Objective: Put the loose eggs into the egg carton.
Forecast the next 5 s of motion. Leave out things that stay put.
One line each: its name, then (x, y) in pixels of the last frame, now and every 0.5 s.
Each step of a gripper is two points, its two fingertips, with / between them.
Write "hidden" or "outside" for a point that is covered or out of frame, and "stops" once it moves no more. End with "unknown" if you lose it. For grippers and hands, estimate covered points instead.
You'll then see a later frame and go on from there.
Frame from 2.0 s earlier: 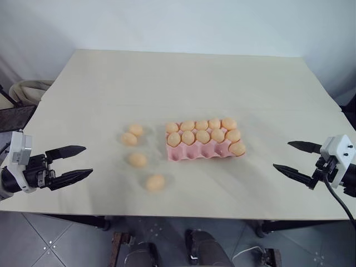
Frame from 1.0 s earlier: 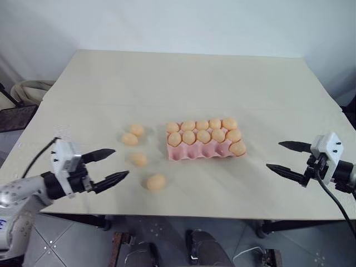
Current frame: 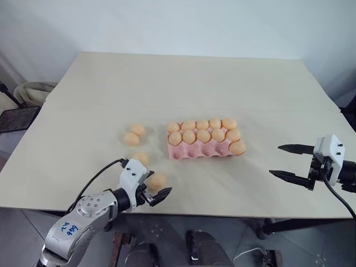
beige egg: (157, 181) (160, 182) (185, 155) (213, 141) (235, 141) (234, 151) stops
beige egg: (140, 159) (140, 159) hidden hidden (146, 158) (147, 158) hidden (149, 157) stops
beige egg: (131, 139) (131, 139) (132, 139) (136, 139) stops
beige egg: (137, 130) (137, 131) (139, 130) (143, 130) stops
pink egg carton with eggs: (205, 140) (205, 140) (206, 140) (210, 141) (214, 142) stops
left gripper: (154, 172)/(172, 187) (157, 175)/(170, 183) (183, 148)/(196, 159) (214, 133)/(223, 146) (236, 133)/(245, 146) (240, 133)/(250, 154) (219, 124)/(229, 147) (168, 138)/(183, 157) (140, 145)/(157, 160) (123, 146)/(142, 158) (139, 145)/(157, 158)
right gripper: (278, 147)/(269, 171) (280, 149)/(270, 172) (276, 143)/(266, 168) (273, 153)/(259, 176) (283, 160)/(265, 181) (286, 159)/(266, 179) (285, 152)/(266, 174) (271, 162)/(254, 182) (267, 166)/(250, 186) (271, 171)/(253, 189) (274, 172)/(256, 190)

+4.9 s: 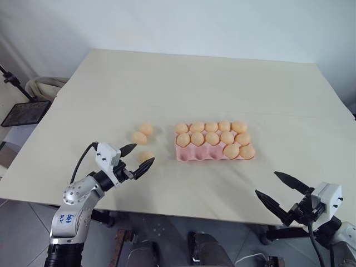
beige egg: (146, 158) (148, 160) (159, 154) (194, 147) (216, 150) stops
left gripper: (137, 144)/(155, 157) (150, 150)/(165, 162) (163, 147)/(172, 156) (198, 140)/(208, 151) (224, 133)/(239, 151) (201, 124)/(218, 143) (140, 134)/(160, 148) (129, 138)/(150, 149) (118, 142)/(140, 149) (125, 131)/(145, 138) (137, 132)/(151, 137)
right gripper: (274, 172)/(255, 190) (276, 171)/(257, 189) (279, 170)/(259, 187) (283, 171)/(261, 187) (286, 174)/(263, 189) (285, 171)/(262, 187) (275, 163)/(255, 181) (275, 163)/(255, 181) (274, 164)/(255, 182) (276, 166)/(257, 184) (281, 166)/(262, 183)

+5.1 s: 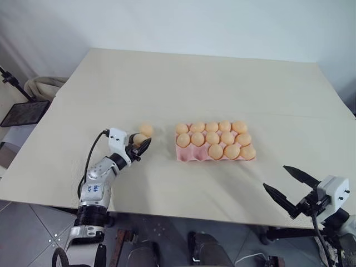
beige egg: (140, 140) (173, 138) (194, 143) (201, 152) stops
left gripper: (139, 133)/(151, 138) (173, 131)/(185, 140) (194, 128)/(208, 142) (201, 127)/(215, 145) (147, 142)/(166, 152) (106, 147)/(129, 151) (110, 134)/(133, 139) (118, 123)/(141, 128) (135, 121)/(155, 126) (144, 121)/(156, 125) (162, 126)/(171, 131)
right gripper: (283, 166)/(263, 183) (283, 164)/(263, 181) (286, 167)/(264, 183) (290, 169)/(266, 185) (281, 164)/(260, 182) (272, 160)/(254, 181) (274, 154)/(258, 175) (274, 149)/(261, 171) (272, 151)/(258, 172) stops

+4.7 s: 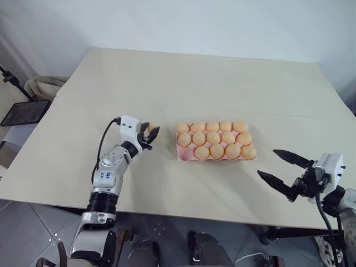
beige egg: (233, 151) (232, 151) (232, 151) (233, 151) (235, 152) (240, 153) stops
beige egg: (216, 151) (216, 151) (216, 151) (216, 151) (219, 152) (224, 153) stops
beige egg: (201, 153) (201, 153) (201, 152) (201, 152) (204, 153) (209, 155) (209, 153) (208, 152) stops
beige egg: (152, 129) hidden hidden (168, 131) (170, 130) (172, 131) (173, 131) (170, 130) (177, 136) (185, 142) (189, 146)
pink egg carton with eggs: (215, 142) (214, 142) (214, 141) (215, 141) (217, 142) (222, 143) stops
left gripper: (150, 122)/(160, 126) (170, 128)/(179, 135) (183, 131)/(191, 139) (161, 122)/(171, 126) (165, 124)/(178, 130) (165, 124)/(182, 133) (168, 125)/(183, 133) (167, 122)/(181, 129) (179, 129)/(189, 137) (190, 135)/(197, 145) (195, 136)/(202, 149)
right gripper: (273, 150)/(257, 170) (273, 152)/(256, 171) (273, 154)/(256, 172) (273, 152)/(255, 171) (273, 154)/(255, 172) (273, 154)/(255, 172) (273, 154)/(255, 172) (274, 155)/(256, 172) (275, 156)/(257, 174) (276, 157)/(258, 175) (278, 157)/(260, 175)

